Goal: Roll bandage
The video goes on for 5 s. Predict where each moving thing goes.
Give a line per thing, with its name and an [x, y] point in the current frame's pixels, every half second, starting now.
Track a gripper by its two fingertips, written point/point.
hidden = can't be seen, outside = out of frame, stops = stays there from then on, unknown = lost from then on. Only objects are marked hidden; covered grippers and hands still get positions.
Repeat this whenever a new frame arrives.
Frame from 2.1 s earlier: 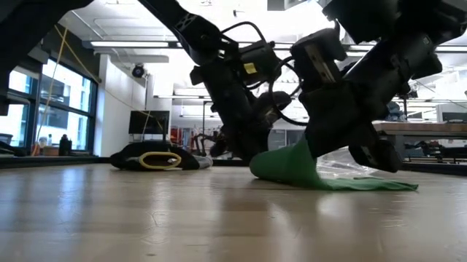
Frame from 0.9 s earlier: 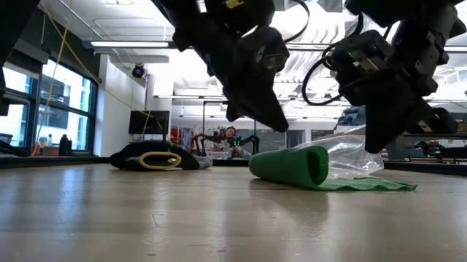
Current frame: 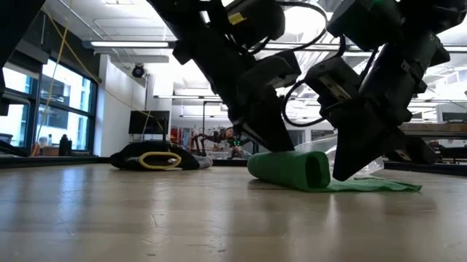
green bandage roll: [308, 173] [298, 174] [287, 172] [290, 173] [285, 174] [281, 176] [278, 177] [275, 180] [268, 181] stops
robot's left gripper: [292, 163]/[292, 163] [262, 169]/[262, 169] [214, 159]/[214, 159] [284, 111]/[284, 111] [265, 163]/[265, 163] [211, 149]/[211, 149] [268, 94]/[268, 94] [228, 166]/[228, 166] [151, 135]/[151, 135] [214, 134]/[214, 134] [208, 148]/[208, 148]
robot's right gripper: [333, 176]/[334, 176] [350, 186]/[350, 186] [355, 191]/[355, 191] [352, 191]/[352, 191] stops

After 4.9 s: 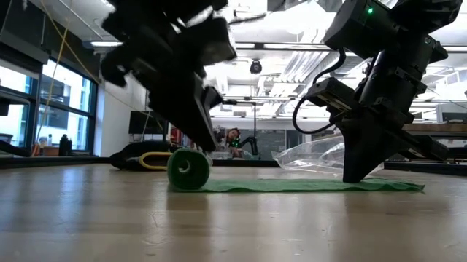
green bandage roll: [266, 181] [266, 181] [266, 181] [262, 182] [230, 179] [215, 178] [219, 180] [225, 181] [240, 181] [249, 181] [251, 181]
robot's left gripper: [212, 152]/[212, 152] [205, 118]/[205, 118] [223, 155]/[223, 155] [208, 172]/[208, 172] [148, 155]/[148, 155] [99, 139]/[99, 139] [188, 103]/[188, 103] [133, 149]/[133, 149] [108, 124]/[108, 124] [184, 110]/[184, 110] [200, 110]/[200, 110]
robot's right gripper: [351, 191]/[351, 191] [351, 191]/[351, 191] [351, 191]/[351, 191] [350, 191]/[350, 191] [350, 191]/[350, 191] [351, 191]/[351, 191] [353, 191]/[353, 191] [368, 196]/[368, 196] [381, 198]/[381, 198] [364, 177]/[364, 177] [324, 148]/[324, 148]

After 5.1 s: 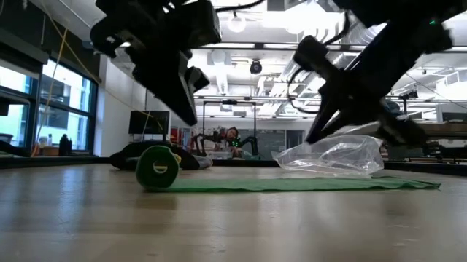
green bandage roll: [252, 181] [252, 181] [245, 182] [242, 182] [239, 182] [238, 182] [238, 181] [250, 181] [248, 181] [250, 181] [254, 181]
robot's left gripper: [194, 123]/[194, 123] [197, 126]/[197, 126] [164, 167]/[164, 167] [129, 158]/[129, 158] [137, 153]/[137, 153] [143, 152]/[143, 152] [169, 129]/[169, 129] [158, 132]/[158, 132] [159, 142]/[159, 142] [153, 151]/[153, 151] [175, 156]/[175, 156]
robot's right gripper: [305, 141]/[305, 141] [262, 162]/[262, 162] [272, 176]/[272, 176] [288, 193]/[288, 193] [284, 180]/[284, 180] [292, 182]/[292, 182] [299, 186]/[299, 186] [312, 195]/[312, 195] stops

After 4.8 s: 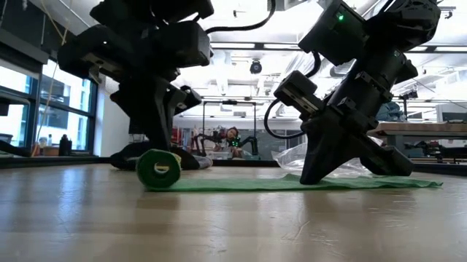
green bandage roll: [253, 181] [256, 181] [259, 181] [259, 181] [259, 181] [265, 181] [273, 182] [270, 181] stops
robot's left gripper: [164, 153]/[164, 153] [193, 157]/[193, 157] [174, 134]/[174, 134] [154, 140]/[154, 140] [160, 147]/[160, 147] [169, 154]/[169, 154] [196, 157]/[196, 157] [233, 161]/[233, 161] [234, 113]/[234, 113] [190, 145]/[190, 145] [199, 145]/[199, 145]

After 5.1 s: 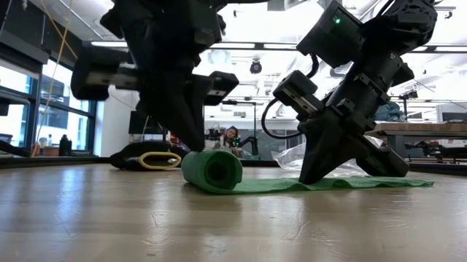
green bandage roll: [269, 180] [271, 180] [268, 180] [268, 180] [268, 180] [266, 180] [268, 179] [277, 176] [287, 174] stops
robot's left gripper: [200, 150]/[200, 150] [225, 149]/[225, 149] [267, 109]/[267, 109] [203, 132]/[203, 132] [201, 162]/[201, 162] [242, 143]/[242, 143] [217, 113]/[217, 113] [192, 113]/[192, 113] [198, 106]/[198, 106] [217, 109]/[217, 109] [247, 116]/[247, 116]
robot's right gripper: [308, 193]/[308, 193] [308, 193]/[308, 193] [307, 193]/[307, 193] [307, 192]/[307, 192] [306, 192]/[306, 192] [306, 192]/[306, 192] [300, 188]/[300, 188] [303, 183]/[303, 183] [313, 162]/[313, 162] [320, 150]/[320, 150] [395, 160]/[395, 160]

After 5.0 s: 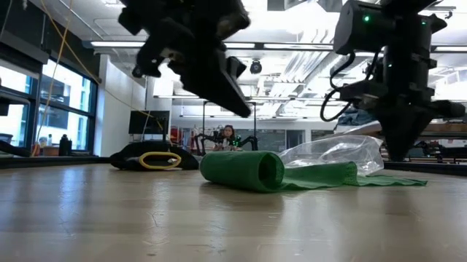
green bandage roll: [287, 174] [287, 174] [286, 174] [287, 174] [286, 174] [287, 174] [284, 175] [278, 176] [271, 177] [265, 178] [261, 177]
robot's left gripper: [247, 116]/[247, 116] [260, 134]/[260, 134] [242, 142]/[242, 142] [246, 143]/[246, 143] [263, 163]/[263, 163] [274, 176]/[274, 176] [247, 208]/[247, 208] [219, 209]/[219, 209] [206, 217]/[206, 217] [245, 192]/[245, 192] [266, 174]/[266, 174]
robot's right gripper: [395, 160]/[395, 160] [397, 176]/[397, 176] [397, 183]/[397, 183] [396, 183]/[396, 183] [400, 184]/[400, 184] [397, 183]/[397, 183] [415, 183]/[415, 183] [414, 191]/[414, 191] [392, 183]/[392, 183] [381, 158]/[381, 158] [338, 152]/[338, 152]

